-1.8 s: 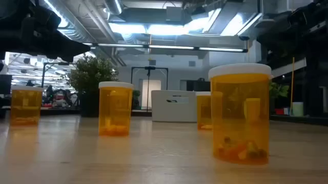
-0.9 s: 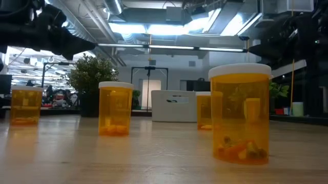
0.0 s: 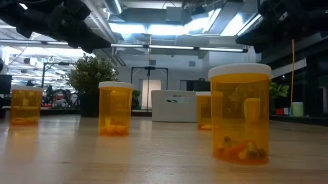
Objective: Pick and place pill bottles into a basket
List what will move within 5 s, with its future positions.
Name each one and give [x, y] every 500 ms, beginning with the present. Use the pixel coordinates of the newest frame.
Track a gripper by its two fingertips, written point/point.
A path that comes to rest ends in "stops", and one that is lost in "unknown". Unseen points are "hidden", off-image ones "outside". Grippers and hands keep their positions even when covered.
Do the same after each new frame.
robot's left gripper: [110, 46]/[110, 45] [112, 47]/[109, 44] [113, 47]/[108, 42] [114, 47]/[110, 41] [118, 56]/[115, 51] [110, 66]/[106, 61] [107, 88]/[102, 88] [112, 100]/[109, 101] [118, 102]/[116, 102] [120, 101]/[118, 100] [123, 99]/[121, 98]

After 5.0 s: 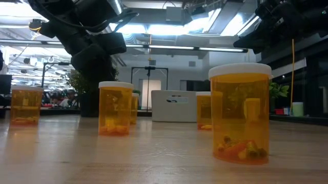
amber pill bottle with white cap: [130, 109] [131, 109] [132, 108] [133, 108] [133, 109] [133, 109] [133, 109] [133, 109] [133, 109] [133, 109] [133, 101]
robot's left gripper: [123, 99]/[121, 98] [125, 97]/[124, 96] [125, 97]/[124, 96] [125, 96]/[125, 96] [125, 97]/[124, 94] [126, 96]/[125, 93] [127, 95]/[128, 94] [134, 105]/[133, 107] stops

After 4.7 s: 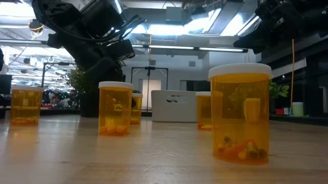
amber pill bottle with white cap: [133, 109] [133, 96] [133, 83] [135, 47] [141, 54] [159, 56] [169, 71] [178, 86] [181, 88] [181, 95] [181, 101]
robot's left gripper: [134, 104]/[134, 106] [134, 104]/[134, 106] [135, 85]/[134, 84] [136, 45]/[137, 41] [142, 53]/[145, 50] [160, 57]/[161, 54] [174, 69]/[175, 68] [180, 85]/[181, 84] [182, 87]/[183, 87] [181, 93]/[183, 94] [181, 98]/[183, 100]

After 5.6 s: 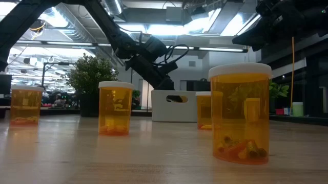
robot's left gripper: [180, 99]/[182, 101] [180, 99]/[182, 101] [181, 97]/[183, 99] [182, 96]/[184, 98] [182, 96]/[184, 98] [176, 77]/[177, 79] [148, 45]/[147, 44] [119, 49]/[118, 48] [107, 56]/[107, 56] [111, 50]/[111, 50] [113, 48]/[112, 48]
robot's right gripper: [233, 41]/[233, 41] [233, 41]/[233, 42] [233, 41]/[232, 41] [233, 41]/[232, 41] [233, 41]/[232, 41] [233, 42]/[233, 42] [234, 46]/[234, 46] [234, 47]/[234, 47] [234, 54]/[234, 54] [247, 57]/[247, 57] [271, 60]/[271, 60]

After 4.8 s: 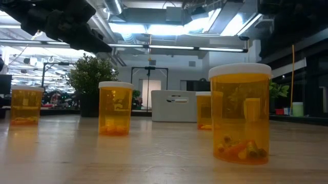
robot's right gripper: [262, 57]/[262, 57] [276, 66]/[276, 66] [274, 78]/[278, 80] [288, 91]/[295, 94] [274, 95]/[284, 98] [262, 99]/[275, 102] [252, 101]/[265, 103] [248, 103]/[261, 104] [245, 108]/[257, 108] [246, 106]/[257, 106] [248, 105]/[257, 105]

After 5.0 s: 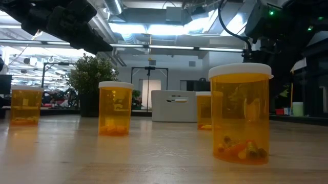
amber pill bottle with white cap: hidden hidden [223, 72] [198, 52] [194, 55] [188, 69] [183, 83] [182, 91] [182, 99] [182, 102] [182, 104]
robot's left gripper: [112, 49]/[112, 49] [112, 49]/[112, 49] [112, 49]/[112, 49] [112, 49]/[112, 49] [113, 48]/[113, 48] [120, 50]/[120, 50] [123, 49]/[123, 49] stops
robot's right gripper: [248, 105]/[257, 105] [240, 98]/[249, 99] [217, 65]/[222, 67] [197, 44]/[198, 49] [193, 48]/[194, 52] [183, 60]/[183, 63] [182, 76]/[180, 78] [182, 85]/[180, 86] [182, 92]/[179, 92] [182, 95]/[179, 95] [183, 99]/[180, 98]

